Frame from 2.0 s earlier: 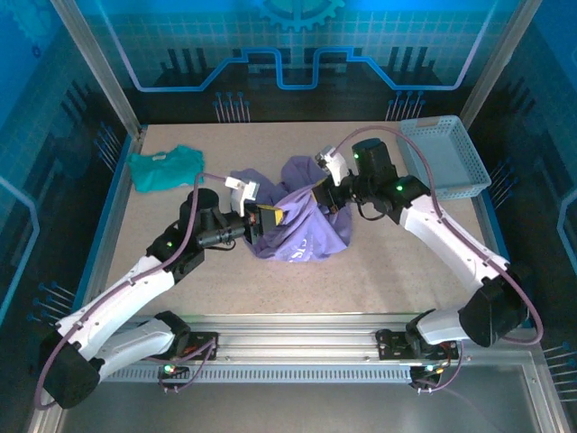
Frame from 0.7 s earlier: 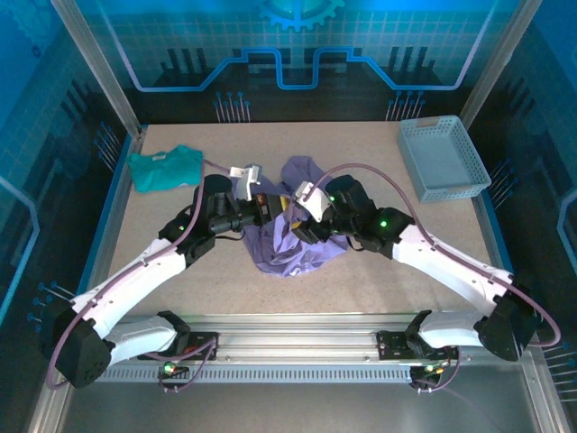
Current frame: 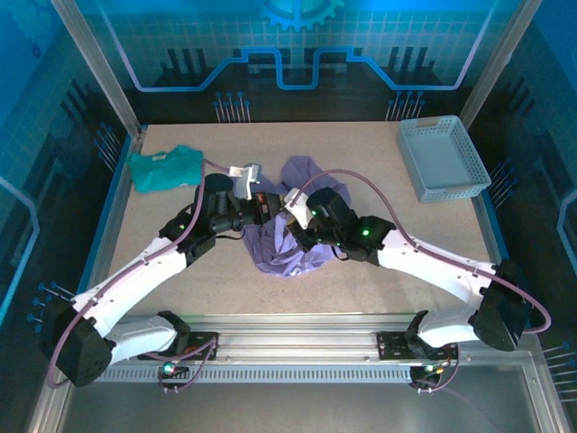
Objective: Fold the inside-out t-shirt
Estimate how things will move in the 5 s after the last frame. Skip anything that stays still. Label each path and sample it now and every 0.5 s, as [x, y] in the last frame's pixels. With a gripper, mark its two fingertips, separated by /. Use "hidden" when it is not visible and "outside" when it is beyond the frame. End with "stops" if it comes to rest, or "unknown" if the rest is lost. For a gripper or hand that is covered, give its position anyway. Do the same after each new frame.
robot's left gripper: [284, 200]/[285, 200] [272, 193]/[274, 194] [260, 215]/[273, 218] [273, 221]/[277, 220] [281, 212]/[281, 212] [283, 212]/[283, 213] [281, 215]/[282, 215] [281, 215]/[282, 215] [280, 214]/[280, 214] [279, 213]/[280, 213] [278, 218]/[286, 228]
robot's right gripper: [291, 222]/[291, 222] [289, 222]/[289, 222] [295, 222]/[295, 222] [298, 219]/[298, 218] [311, 218]/[314, 215] [323, 219]/[331, 208] [290, 230]/[293, 220] [294, 217]/[297, 209] [294, 215]/[294, 215] [296, 216]/[296, 216] [298, 197]/[298, 197]

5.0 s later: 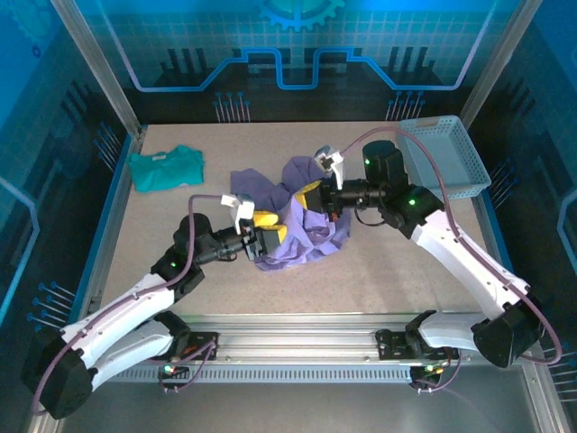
robot's left gripper: [278, 217]/[286, 227] [283, 225]/[284, 226] [275, 220]/[284, 229] [284, 221]/[284, 221] [268, 206]/[275, 209] [261, 214]/[274, 220] [288, 215]/[291, 216] [284, 214]/[284, 214] [282, 213]/[282, 214] [281, 215]/[281, 215] [275, 214]/[277, 215]
robot's right gripper: [298, 197]/[298, 197] [298, 197]/[298, 197] [302, 196]/[302, 196] [307, 195]/[308, 195] [293, 198]/[293, 198] [287, 189]/[287, 189] [286, 188]/[286, 188] [294, 198]/[298, 196] [297, 223]/[301, 216] [289, 228]/[290, 225] [290, 227]/[290, 227]

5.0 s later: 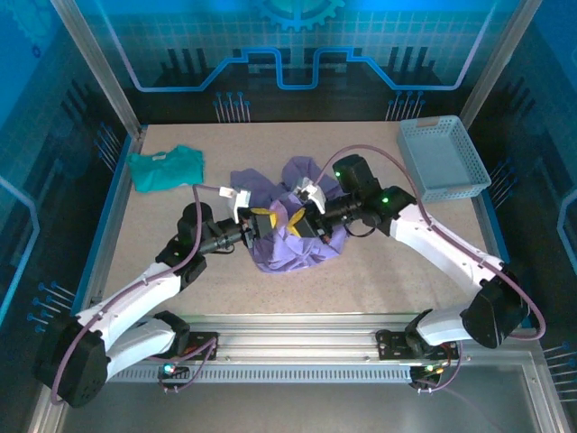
robot's left gripper: [275, 214]/[277, 215] [249, 224]/[260, 226] [261, 230]/[272, 237] [273, 219]/[277, 222] [270, 228]/[270, 228] [269, 235]/[269, 235] [254, 231]/[254, 231] [257, 228]/[257, 228] [270, 215]/[271, 215] [289, 222]/[291, 222] [268, 215]/[280, 215]
robot's right gripper: [289, 228]/[289, 228] [275, 241]/[275, 241] [269, 214]/[269, 214] [271, 215]/[271, 215] [291, 209]/[298, 208] [278, 223]/[289, 222] [260, 213]/[261, 213] [277, 202]/[283, 200] [275, 244]/[284, 231] [315, 224]/[315, 224] [342, 236]/[353, 233]

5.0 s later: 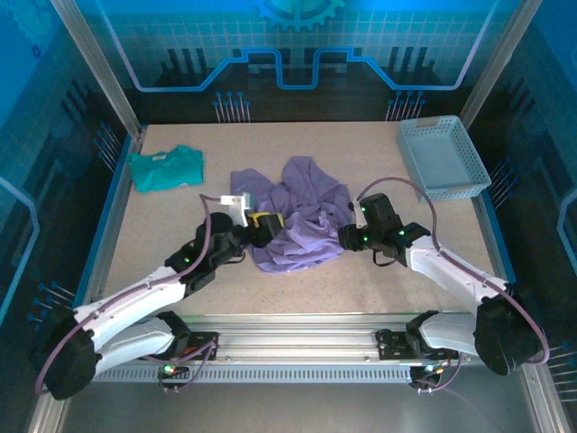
robot's left gripper: [269, 215]/[281, 216] [252, 218]/[265, 217] [250, 218]/[263, 218] [224, 213]/[239, 209] [223, 218]/[238, 213] [262, 231]/[276, 239] [273, 225]/[283, 246] [289, 225]/[291, 248] [294, 219]/[295, 235] [293, 222]/[293, 225] [286, 214]/[287, 214]
robot's right gripper: [342, 236]/[353, 234] [325, 215]/[342, 210] [328, 209]/[337, 209] [290, 174]/[290, 174] [302, 242]/[302, 242] [319, 223]/[319, 223] [330, 202]/[330, 202] stops

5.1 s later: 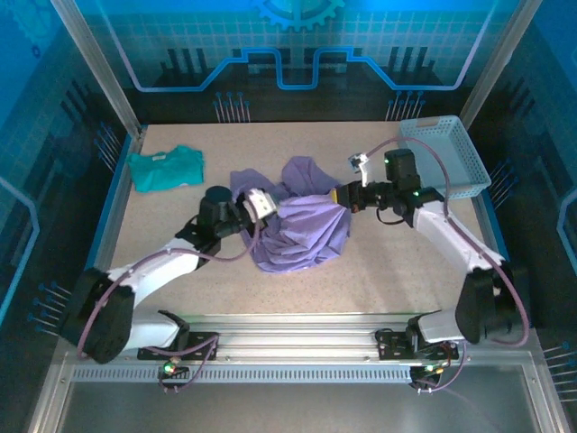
purple t-shirt: [294, 215] [293, 213] [297, 203] [300, 192] [304, 182] [297, 193] [290, 204] [287, 205] [290, 202] [288, 199] [282, 196]
robot's left gripper: [278, 204]/[278, 205] [262, 198]/[263, 198] [263, 192]/[263, 192] [264, 171]/[264, 171] [277, 147]/[277, 148] [265, 135]/[265, 136] [258, 144]/[258, 144] [248, 147]/[249, 147] [267, 150]/[267, 150] [235, 180]/[235, 180] [225, 181]/[225, 181]
robot's right gripper: [332, 194]/[333, 194] [314, 185]/[314, 185] [318, 174]/[318, 174] [326, 162]/[326, 162] [350, 106]/[350, 106] [316, 158]/[316, 158] [282, 178]/[283, 178] [280, 167]/[280, 167] [323, 139]/[323, 138] [329, 174]/[345, 171] [313, 214]/[321, 211]

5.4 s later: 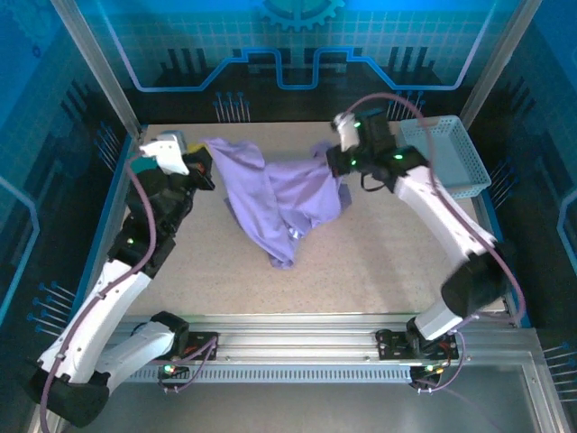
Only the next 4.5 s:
purple t-shirt: [278, 194] [271, 183] [276, 194] [277, 199] [277, 202] [277, 205] [277, 205] stops
robot's left gripper: [203, 143]/[203, 143] [188, 106]/[189, 106] [225, 132]/[225, 132] [237, 143]/[237, 143] [241, 145]/[242, 145] [243, 147]/[243, 147] [244, 147]/[244, 147] [243, 148]/[243, 148] [244, 148]/[245, 148] [213, 169]/[230, 169]
robot's right gripper: [329, 157]/[329, 157] [352, 133]/[352, 133] [354, 164]/[356, 164] [287, 197]/[299, 179] [274, 182]/[281, 168] [271, 183]/[272, 179] [255, 185]/[255, 185] [276, 178]/[288, 165] [268, 183]/[270, 179] [251, 190]/[251, 190]

